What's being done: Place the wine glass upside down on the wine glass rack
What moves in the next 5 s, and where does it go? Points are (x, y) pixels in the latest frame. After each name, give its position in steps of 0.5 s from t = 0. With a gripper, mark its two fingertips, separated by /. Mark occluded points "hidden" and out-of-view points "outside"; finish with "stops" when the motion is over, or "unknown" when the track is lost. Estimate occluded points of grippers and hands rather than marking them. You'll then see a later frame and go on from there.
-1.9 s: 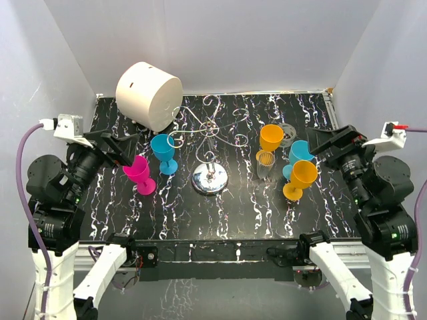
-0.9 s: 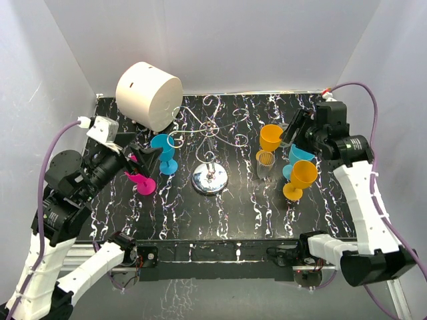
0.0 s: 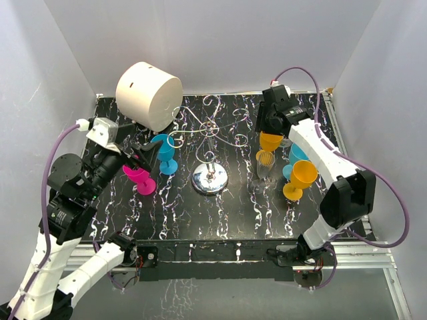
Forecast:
orange plastic wine glass: (270, 141) (270, 141) (270, 136) (278, 114) (275, 105) (256, 93) (238, 83) (226, 79) (222, 75) (214, 72) (212, 71)
robot's left gripper: (136, 125)/(163, 139) (131, 124)/(159, 136) (128, 125)/(156, 133) (138, 121)/(162, 135) (185, 115)/(194, 124) (198, 97)/(201, 90) (208, 81)/(209, 67) (206, 70)/(206, 60) (200, 67)/(201, 59) (188, 54)/(188, 51) (185, 48)/(186, 47)
robot's right gripper: (259, 129)/(270, 131) (256, 134)/(263, 134) (259, 131)/(261, 131) (282, 98)/(284, 99) (283, 101)/(284, 102) (270, 88)/(270, 89) (256, 79)/(256, 79) (240, 77)/(240, 77) (238, 74)/(238, 75) (228, 78)/(227, 78) (227, 79)/(227, 79)

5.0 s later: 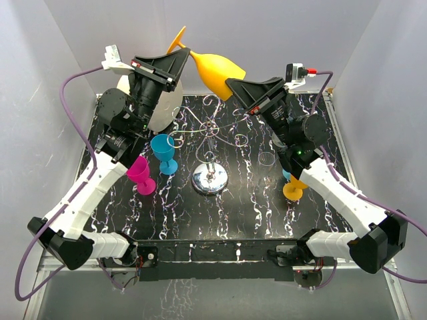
orange plastic wine glass: (212, 71) (210, 68) (206, 71) (202, 75) (159, 88) (140, 124) (142, 135) (149, 137) (154, 136) (162, 134) (164, 135)
robot's left gripper: (185, 48)/(185, 47) (183, 37)/(183, 35) (185, 40)/(185, 37) (187, 44)/(187, 44) (149, 53)/(151, 53) (131, 101)/(133, 101) (139, 112)/(141, 112) (150, 114)/(152, 115) (155, 115)/(157, 116) (147, 125)/(169, 130) (138, 144)/(154, 136)
robot's right gripper: (227, 79)/(227, 79) (224, 81)/(223, 81) (220, 83)/(220, 83) (220, 87)/(218, 87) (218, 100)/(223, 105) (197, 96)/(204, 99) (166, 104)/(174, 109) (154, 109)/(160, 115) (156, 112)/(157, 114) (162, 116)/(163, 117) (164, 117)/(165, 119)

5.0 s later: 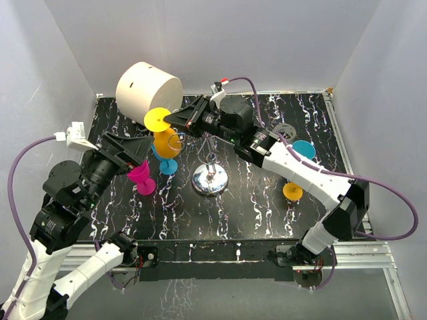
orange plastic wine glass: (164, 135) (163, 133) (159, 137) (158, 133) (159, 133) (169, 134) (181, 129) (179, 125) (174, 124) (175, 127) (177, 130)
robot's left gripper: (138, 144)/(153, 136) (141, 134)/(149, 122) (146, 124)/(151, 118) (147, 119)/(148, 118) (152, 118)/(153, 117) (164, 119)/(165, 119) (177, 114)/(177, 113) (169, 108)/(169, 107) (165, 108)/(166, 107) (167, 112)/(167, 112) (170, 115)/(170, 115)
robot's right gripper: (165, 117)/(166, 119) (167, 118)/(168, 119) (162, 121)/(163, 122) (163, 117)/(164, 119) (166, 111)/(171, 122) (192, 100)/(199, 111) (206, 103)/(214, 112) (207, 104)/(214, 111) (205, 106)/(213, 111) (209, 106)/(216, 111) (213, 104)/(221, 110)

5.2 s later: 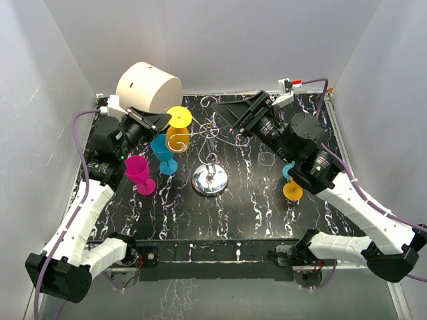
clear champagne flute: (264, 170) (264, 170) (264, 170) (264, 170) (264, 170) (264, 170) (264, 170) (265, 170) (267, 169) (275, 160) (291, 140)
robot's left gripper: (170, 116)/(170, 115) (170, 123)/(172, 119) (158, 126)/(166, 114) (134, 129)/(150, 122) (121, 117)/(144, 118) (117, 108)/(141, 113) (120, 106)/(143, 112) (124, 105)/(147, 110) (126, 104)/(148, 109) (133, 103)/(154, 111) (169, 95)/(175, 92)
robot's right gripper: (214, 103)/(222, 109) (214, 105)/(222, 111) (214, 106)/(222, 113) (230, 115)/(243, 122) (264, 142)/(275, 147) (259, 155)/(268, 158) (257, 153)/(266, 156) (261, 159)/(267, 160) (267, 155)/(270, 156) (272, 152)/(274, 153) (303, 133)/(305, 134)

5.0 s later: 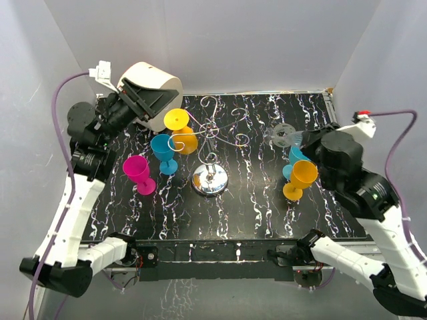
clear champagne flute: (292, 139) (308, 114) (290, 96) (267, 92) (246, 92) (242, 91) (236, 92) (221, 106) (205, 124) (187, 147) (170, 170)
robot's left gripper: (171, 94)/(176, 91) (211, 78)/(212, 66) (236, 91)/(239, 77) (234, 88)/(237, 78) (226, 77)/(226, 72) (223, 73)/(223, 72) (219, 72)/(220, 71) (203, 76)/(203, 75) (194, 99)/(195, 99) (180, 129)/(181, 130) (173, 150)/(174, 151)
robot's right gripper: (305, 132)/(306, 133) (328, 114)/(329, 116) (321, 99)/(321, 100) (283, 91)/(284, 92) (275, 95)/(275, 96) (272, 98)/(271, 99) (269, 98)/(268, 107) (279, 103)/(279, 114) (276, 106)/(279, 116) (255, 102)/(263, 112) (260, 101)/(272, 111)

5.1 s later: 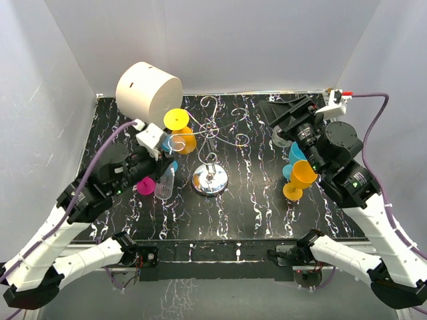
clear champagne flute: (167, 173) (177, 175) (182, 173) (185, 172) (185, 168) (185, 164) (183, 160) (181, 158) (177, 157) (178, 161) (179, 164)
robot's left gripper: (174, 155)/(176, 156) (182, 159)/(184, 160) (186, 158)/(187, 159) (189, 157)/(190, 158) (189, 153)/(190, 153) (188, 151)/(189, 151) (186, 147)/(188, 147) (181, 143)/(182, 144) (175, 142)/(176, 143) (175, 146)/(176, 147) (185, 152)/(186, 153)
robot's right gripper: (263, 101)/(274, 111) (280, 111)/(290, 122) (268, 130)/(281, 141) (261, 134)/(274, 144) (257, 132)/(270, 142) (254, 131)/(267, 141) (252, 131)/(265, 141) stops

